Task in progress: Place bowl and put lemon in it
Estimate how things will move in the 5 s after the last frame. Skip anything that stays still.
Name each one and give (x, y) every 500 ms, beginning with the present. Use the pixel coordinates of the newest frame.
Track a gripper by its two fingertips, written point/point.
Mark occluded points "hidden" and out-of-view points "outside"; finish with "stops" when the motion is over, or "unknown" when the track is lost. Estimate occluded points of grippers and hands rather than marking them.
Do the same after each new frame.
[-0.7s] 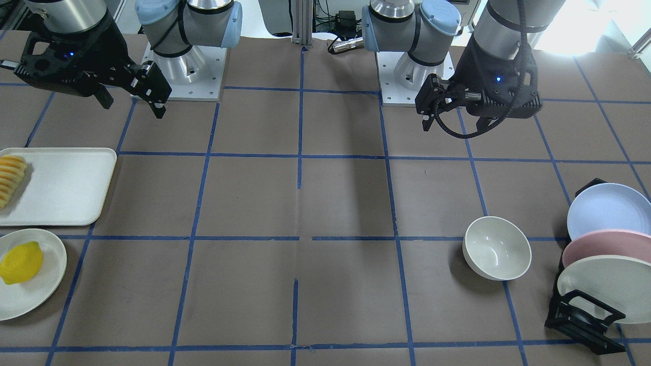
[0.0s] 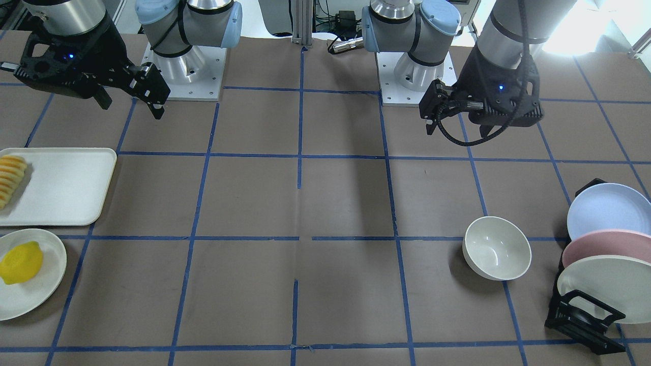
white bowl: (496, 248) (496, 248) (496, 248) (496, 248) (496, 248) (494, 245) (481, 240) (437, 235) (381, 234) (325, 234) (294, 234)
yellow lemon: (20, 262) (20, 262) (20, 262) (20, 262) (20, 262) (21, 262) (18, 258) (17, 248) (57, 240) (98, 232) (149, 226)
robot's left gripper: (480, 135)/(431, 133) (527, 185)/(486, 183) (538, 235)/(500, 230) (541, 244)/(506, 240) (535, 244)/(503, 241) (518, 245)/(512, 245) (515, 245)/(515, 245) (458, 238)/(458, 238) (359, 226)/(359, 226) (329, 231)/(329, 231) (335, 242)/(327, 241)
robot's right gripper: (160, 116)/(112, 107) (143, 124)/(95, 112) (66, 172)/(18, 159) (26, 229)/outside (33, 261)/outside (40, 269)/outside (37, 264)/(8, 263) (28, 247)/outside (37, 235)/(6, 232) (92, 234)/(60, 229) (169, 232)/(139, 228)

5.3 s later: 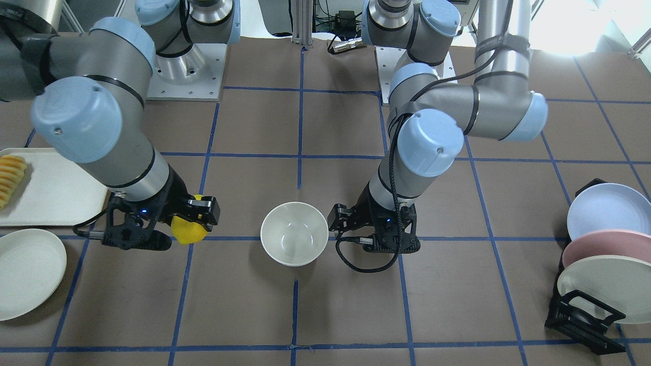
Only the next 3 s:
yellow lemon: (189, 223) (276, 227) (297, 237) (301, 240) (303, 242) (299, 239) (296, 237)
robot's left gripper: (374, 236)/(340, 234) (432, 181)/(386, 178) (470, 142)/(421, 138) (476, 145)/(427, 142) (482, 142)/(432, 139) stops
robot's right gripper: (211, 226)/(181, 223) (290, 224)/(262, 223) (311, 236)/(285, 235) (309, 238)/(283, 237) (309, 237)/(275, 234) (296, 228)/(253, 225) (235, 180)/(186, 173)

